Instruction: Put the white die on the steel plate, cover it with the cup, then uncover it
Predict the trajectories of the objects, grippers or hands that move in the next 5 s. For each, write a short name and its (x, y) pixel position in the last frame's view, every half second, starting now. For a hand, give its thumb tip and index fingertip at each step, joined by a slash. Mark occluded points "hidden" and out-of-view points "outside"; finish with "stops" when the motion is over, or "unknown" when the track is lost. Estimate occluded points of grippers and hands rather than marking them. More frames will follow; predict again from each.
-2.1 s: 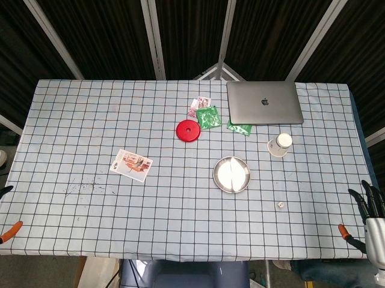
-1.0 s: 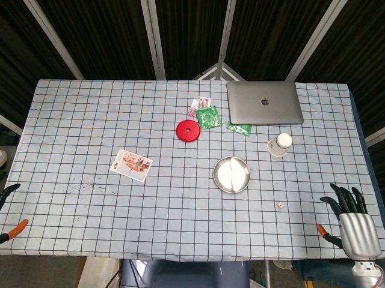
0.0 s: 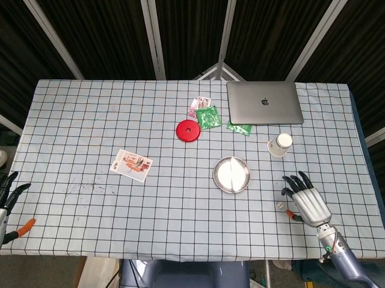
white die: (280, 205) (280, 205) (280, 205) (280, 204) (281, 203) (281, 202) (281, 202) (280, 201) (265, 194) (241, 184) (230, 177)
left hand: (35, 220)/(31, 184) (37, 220)/(34, 185) (40, 220)/(37, 185) (42, 221)/(40, 186) (44, 220)/(43, 186) (45, 221)/(44, 187) (46, 221)/(45, 187) (46, 221)/(45, 186) (45, 220)/(44, 185) (42, 218)/(41, 183) (38, 217)/(36, 182)
right hand: (286, 211)/(283, 194) (282, 215)/(276, 199) (283, 211)/(276, 197) (281, 209)/(274, 196) (281, 207)/(276, 196) (281, 206)/(277, 197) (280, 205)/(278, 198) (280, 204)/(277, 197) (266, 199)/(263, 190) (241, 189)/(237, 180) (232, 181)/(228, 173)

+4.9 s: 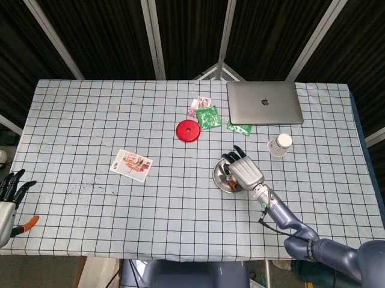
left hand: (38, 217)/(36, 182) (38, 217)/(37, 183) (39, 217)/(38, 183) (39, 218)/(38, 184) (40, 218)/(39, 184) (40, 217)/(40, 184) (42, 217)/(42, 184) (43, 217)/(44, 184) stops
right hand: (231, 182)/(227, 173) (235, 179)/(232, 172) (239, 178)/(234, 162) (246, 170)/(238, 134) (271, 162)/(266, 127) (280, 157)/(276, 127) (283, 154)/(278, 128) (284, 153)/(278, 128) (282, 151)/(278, 129) (283, 150)/(280, 131) (282, 149)/(280, 132)

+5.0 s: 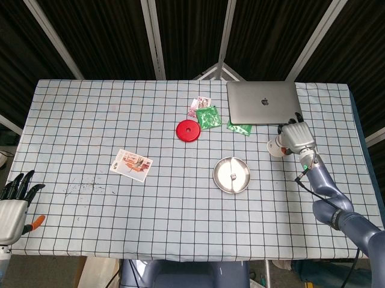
round steel plate: (232, 175) (232, 175) (232, 175) (232, 175) (232, 175) (232, 175) (232, 175) (231, 174) (229, 173) (228, 172) (227, 166)
white paper cup: (279, 145) (280, 145) (262, 149) (240, 159) (236, 167) (237, 171) (237, 174) (233, 171) (226, 167) (226, 160) (233, 164)
right hand: (282, 149)/(280, 132) (283, 149)/(281, 133) (266, 153)/(262, 136) (246, 164)/(240, 146) (241, 172)/(234, 155) (242, 176)/(235, 159) (241, 180)/(235, 162) (237, 177)/(230, 160) (229, 173)/(223, 157) (229, 167)/(223, 150) (236, 170)/(230, 154)

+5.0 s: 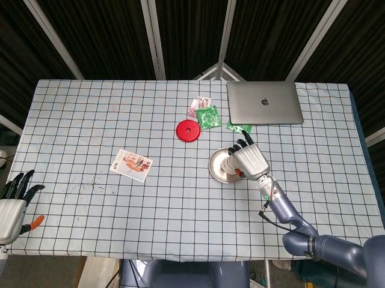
round steel plate: (227, 166) (226, 169) (225, 172) (226, 168) (229, 166) (227, 172) (224, 173) (226, 170) (230, 166) (229, 169) (229, 169)
white paper cup: (233, 164) (226, 172) (222, 169) (229, 160) (232, 166) (223, 173) (221, 169) (232, 159) (233, 169) (224, 171) (224, 158)
right hand: (236, 170)/(230, 154) (228, 178)/(222, 162) (225, 175)/(219, 159) (233, 166)/(228, 150) (235, 173)/(229, 156) (226, 180)/(219, 164) (224, 175)/(217, 160) (236, 166)/(231, 149) (237, 176)/(231, 160) (227, 178)/(220, 161) (229, 166)/(223, 149)

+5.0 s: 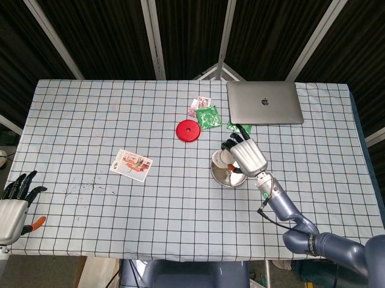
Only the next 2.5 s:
white paper cup: (224, 158) (258, 149) (275, 154) stops
right hand: (229, 166)/(223, 149) (261, 156)/(257, 138) (277, 161)/(274, 143) (281, 163)/(278, 139) (293, 175)/(294, 135) (324, 213)/(337, 172)

